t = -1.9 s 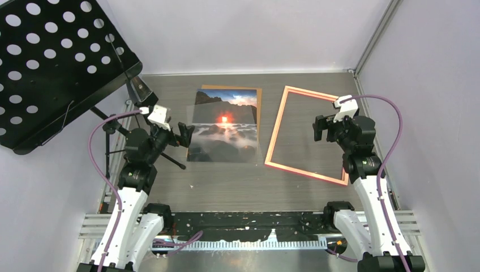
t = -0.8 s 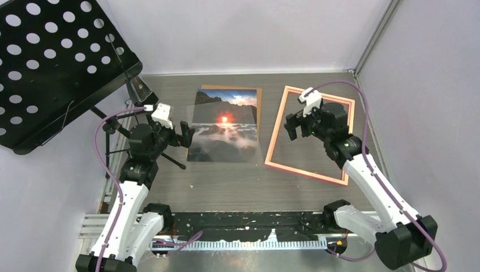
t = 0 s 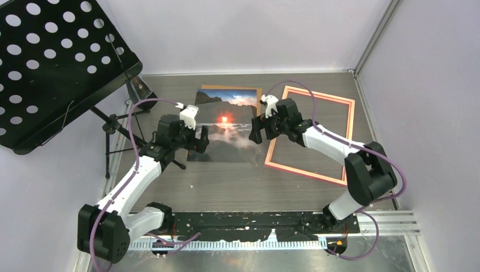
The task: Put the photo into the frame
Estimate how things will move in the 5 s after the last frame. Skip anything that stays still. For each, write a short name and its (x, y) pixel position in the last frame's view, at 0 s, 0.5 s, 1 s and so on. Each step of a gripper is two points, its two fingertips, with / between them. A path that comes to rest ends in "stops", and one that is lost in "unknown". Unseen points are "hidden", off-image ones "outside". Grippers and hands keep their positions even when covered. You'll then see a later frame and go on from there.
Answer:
robot's left gripper: (189, 134)/(208, 141) (190, 144)/(209, 149) (189, 148)/(208, 151) (189, 149)/(209, 151) (189, 138)/(208, 139) (187, 139)/(206, 137) (190, 143)/(208, 139) stops
robot's right gripper: (250, 138)/(265, 130) (248, 143)/(262, 137) (248, 145)/(262, 139) (248, 146)/(262, 141) (248, 148)/(262, 143) (248, 147)/(261, 142) (247, 148)/(261, 143) (247, 148)/(260, 144) (249, 149)/(259, 146) (250, 141)/(256, 139) (254, 142)/(260, 141)

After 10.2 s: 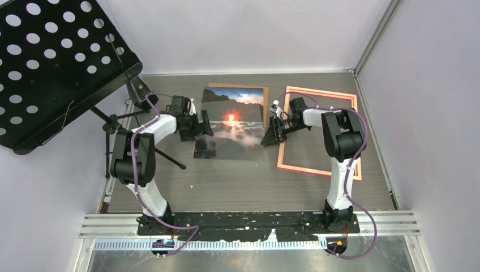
robot's right gripper: (261, 144)/(263, 145) (259, 138)/(261, 139) (260, 136)/(262, 138) (261, 140)/(263, 143) (260, 135)/(262, 139) (261, 135)/(262, 138) (260, 133)/(263, 137) (262, 135)/(266, 138) (265, 140)/(270, 142) (265, 143)/(268, 145) (263, 144)/(264, 146)

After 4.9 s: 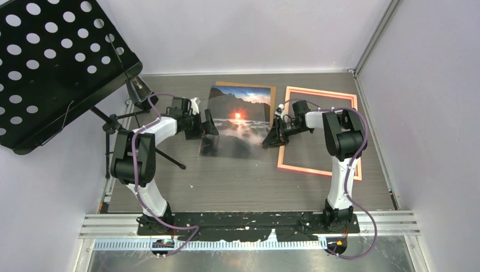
clear plastic sheet: (236, 135) (238, 134) (240, 134) (241, 126) (244, 120) (252, 120) (259, 117) (261, 114) (263, 112) stops
robot's left gripper: (203, 138)/(219, 134) (205, 138)/(220, 134) (206, 139)/(221, 135) (204, 127)/(221, 124) (207, 117)/(225, 115) (213, 128)/(229, 125) (223, 128)/(234, 122) (231, 121)/(239, 114) (234, 118)/(239, 111) (243, 119)/(244, 111) (242, 114)/(242, 111)
robot's right gripper: (262, 144)/(264, 146) (269, 139)/(269, 139) (271, 138)/(271, 138) (274, 127)/(274, 127) (277, 123)/(277, 123) (282, 118)/(282, 118) (286, 114)/(286, 114) (288, 114)/(288, 114) (291, 112)/(291, 112) (290, 115)/(290, 115) (295, 115)/(295, 115)

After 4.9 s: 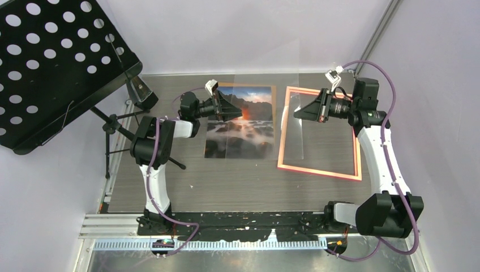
clear plastic sheet: (265, 109) (264, 110) (264, 113) (265, 115) (266, 116) stops
robot's left gripper: (242, 114)/(242, 111) (243, 115)/(243, 114) (243, 115)/(243, 115) (243, 116)/(243, 115) (243, 117)/(243, 117) (243, 118)/(243, 118) (243, 117)/(243, 117) stops
robot's right gripper: (294, 115)/(294, 115) (297, 119)/(297, 119) (298, 120)/(298, 120) (299, 121)/(299, 121) (301, 121)/(301, 121) (302, 122)/(302, 122) (301, 122)/(307, 123) (313, 123)/(322, 125) (328, 124)/(346, 125) (345, 131)/(365, 132) (348, 138)/(366, 138)

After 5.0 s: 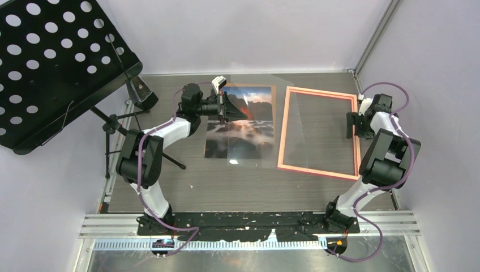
sunset photo: (240, 122) (240, 122) (239, 122) (231, 123) (228, 123) stops
brown backing board: (242, 120) (242, 120) (242, 120) (234, 121) (231, 121) stops
clear plastic sheet: (266, 120) (265, 120) (263, 119) (257, 117) (260, 118) (268, 119) (280, 118) (293, 122) (300, 124) stops
pink wooden picture frame: (320, 132) (320, 132) (316, 133) (305, 134) (300, 135) stops
robot's left gripper: (247, 117)/(247, 117) (246, 117)/(246, 117) (244, 116)/(244, 116) (238, 112)/(238, 112) (235, 114)/(235, 114) (247, 114)/(247, 114) (262, 110)/(262, 110) (276, 114)/(276, 114) (284, 118)/(284, 118) (286, 120)/(286, 120) (287, 122)/(288, 122)
robot's right gripper: (349, 138)/(366, 138) (352, 140)/(359, 140) (350, 141)/(354, 142) (339, 141)/(343, 141) (333, 141)/(337, 141) (333, 143)/(337, 143) (338, 143)/(353, 145) (348, 138)/(362, 142) (349, 141)/(362, 146) stops

